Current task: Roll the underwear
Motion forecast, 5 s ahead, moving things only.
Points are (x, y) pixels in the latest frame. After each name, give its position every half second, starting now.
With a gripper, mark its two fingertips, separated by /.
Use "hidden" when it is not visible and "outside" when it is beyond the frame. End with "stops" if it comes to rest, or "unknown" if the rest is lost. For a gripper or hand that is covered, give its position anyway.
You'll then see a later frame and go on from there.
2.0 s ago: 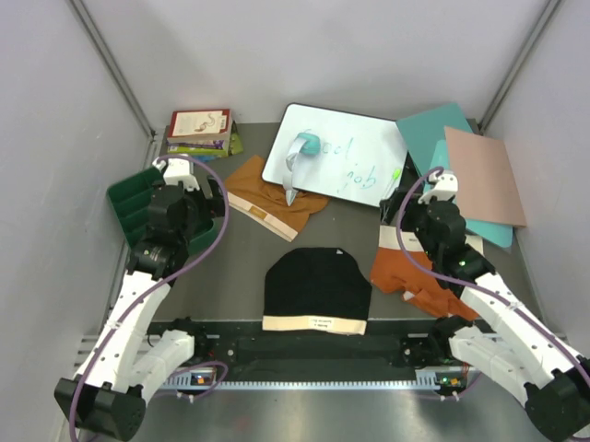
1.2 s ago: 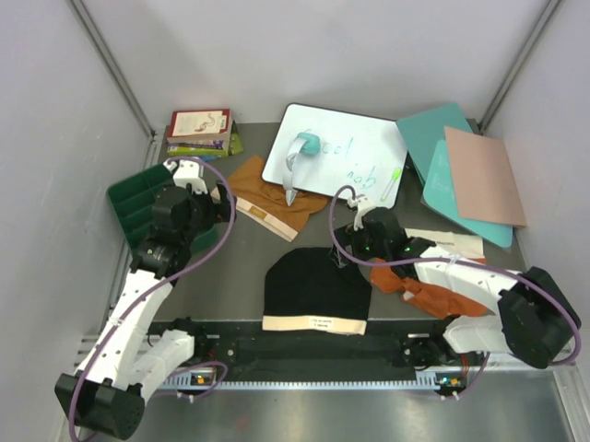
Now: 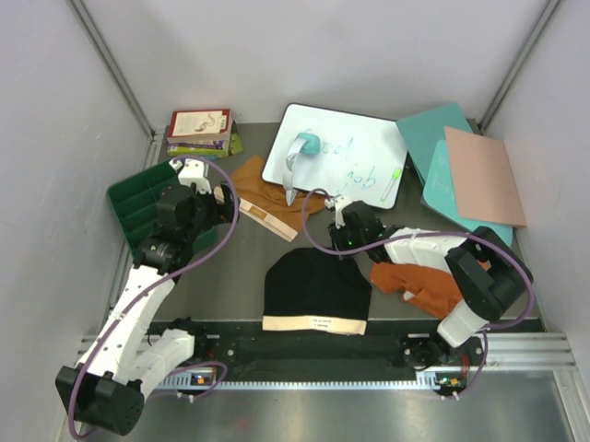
black underwear with cream waistband: (316, 291) (316, 278) (316, 266) (316, 266) (316, 266) (316, 266) (317, 266) (318, 267) (308, 268) (300, 270) (298, 270)
robot's right gripper: (333, 250)/(338, 247) (330, 239)/(330, 239) (319, 224)/(333, 216) (359, 246)/(369, 243) (363, 260)/(370, 259) (362, 268)/(368, 267) (367, 265)/(367, 265) (363, 257)/(363, 257) (325, 270)/(325, 270) (298, 279)/(298, 279) (290, 284)/(290, 284)

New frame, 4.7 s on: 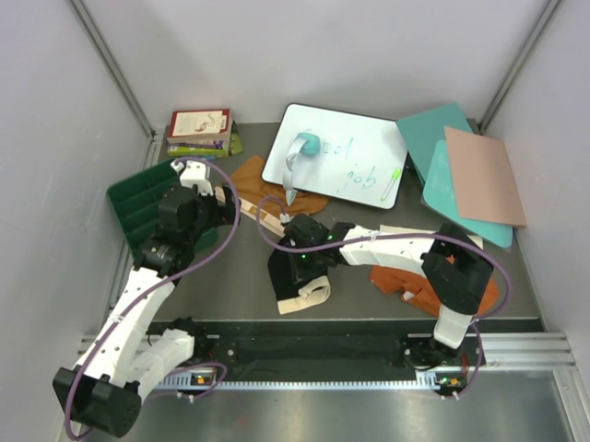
robot's left gripper: (205, 201)/(238, 201) (206, 201)/(239, 201) (206, 201)/(239, 201) (206, 201)/(239, 201) (206, 201)/(239, 202) (210, 207)/(241, 204) (241, 251)/(265, 246) (258, 259)/(276, 255) (266, 272)/(280, 271) (270, 269)/(272, 269) (259, 263)/(279, 261)
robot's right gripper: (295, 281)/(295, 281) (287, 285)/(287, 285) (281, 286)/(281, 286) (278, 288)/(279, 288) (270, 288)/(280, 284) (299, 273)/(318, 269) (313, 286)/(333, 284) (311, 287)/(330, 286) (316, 291)/(330, 290) (320, 294)/(323, 293) (319, 294)/(319, 294)

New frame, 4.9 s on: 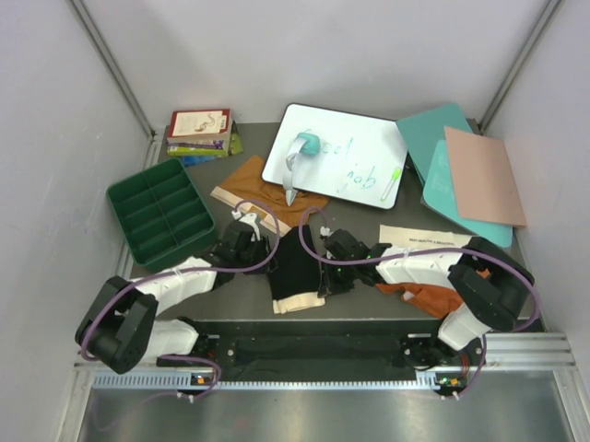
robot's left gripper: (264, 265)/(276, 264) (268, 275)/(281, 272) (274, 297)/(285, 294) (270, 302)/(281, 298) (274, 301)/(281, 298) (274, 298)/(274, 298) (269, 297)/(269, 297) (269, 297)/(269, 297) (261, 298)/(268, 296) (260, 300)/(270, 298) (270, 299)/(270, 299)

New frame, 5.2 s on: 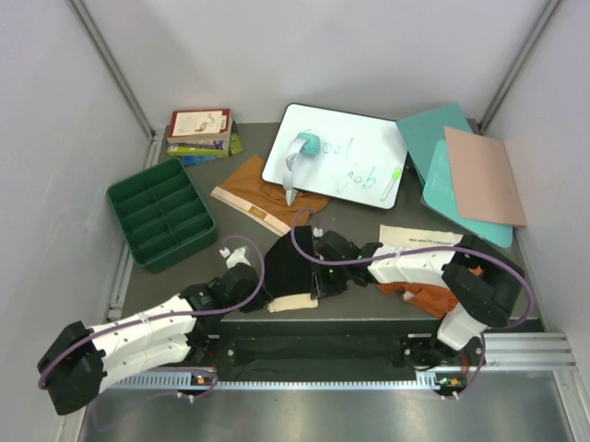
black underwear with cream waistband: (290, 270) (290, 270) (290, 270) (289, 270) (290, 270) (294, 269) (298, 269) (303, 269) (304, 270) stops
robot's left gripper: (270, 299)/(270, 299) (269, 299)/(269, 299) (267, 299)/(267, 299) (267, 297)/(267, 297) (267, 297)/(267, 297) (276, 286)/(276, 286) (296, 286)/(296, 286) (307, 290)/(307, 290) (309, 293)/(309, 293) (304, 298)/(304, 298) (304, 299)/(304, 299)
robot's right gripper: (312, 296)/(317, 296) (299, 291)/(300, 291) (297, 302)/(297, 302) (302, 298)/(303, 298) (311, 299)/(312, 299) (311, 300)/(311, 300) (310, 300)/(311, 300) (310, 300)/(311, 300) (321, 294)/(330, 294) (308, 279)/(321, 279) (299, 279)/(312, 279)

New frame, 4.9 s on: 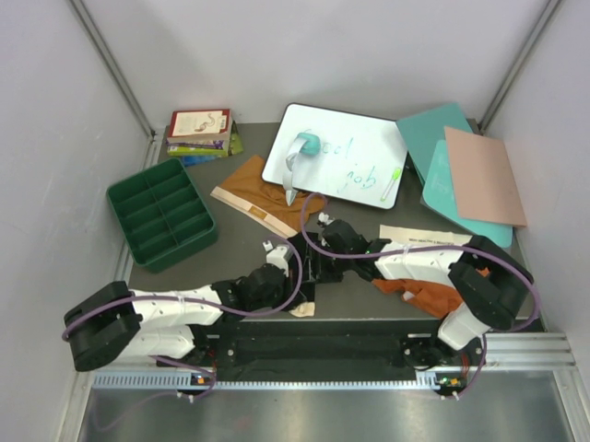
black underwear with cream waistband: (302, 274) (302, 274) (302, 274) (302, 274) (303, 274) (305, 274) (310, 274) (313, 274) stops
robot's left gripper: (304, 299)/(304, 299) (306, 299)/(306, 299) (297, 296)/(312, 300) (284, 292)/(294, 291) (284, 301)/(293, 299) (292, 301)/(300, 300) (304, 300)/(304, 300) stops
robot's right gripper: (300, 279)/(313, 280) (298, 276)/(301, 276) (302, 275)/(302, 275) (306, 276)/(306, 276) (306, 277)/(306, 277) (307, 278)/(307, 278) (311, 274)/(311, 274) (322, 272)/(322, 272) (320, 268)/(337, 269) (322, 293)/(342, 295) (318, 296)/(338, 299)

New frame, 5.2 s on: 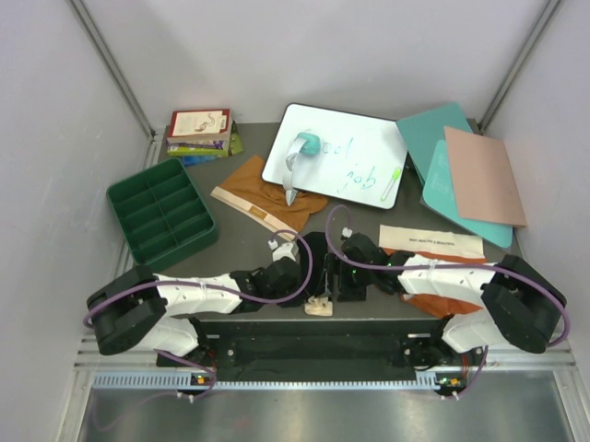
robot's left gripper: (308, 299)/(308, 299) (308, 299)/(308, 299) (296, 304)/(307, 303) (300, 306)/(311, 304) (306, 304)/(306, 304) (299, 305)/(299, 305) (296, 311)/(296, 311) (295, 308)/(295, 308) (292, 304)/(296, 302) (275, 291)/(287, 285) (279, 283)/(290, 282)
robot's right gripper: (316, 295)/(336, 299) (319, 301)/(329, 303) (325, 305)/(325, 305) (324, 305)/(324, 305) (323, 304)/(326, 304) (308, 301)/(323, 287) (296, 318)/(306, 298) (294, 327)/(304, 307) (298, 310)/(299, 308) (299, 307)/(300, 305) (298, 303)/(299, 303)

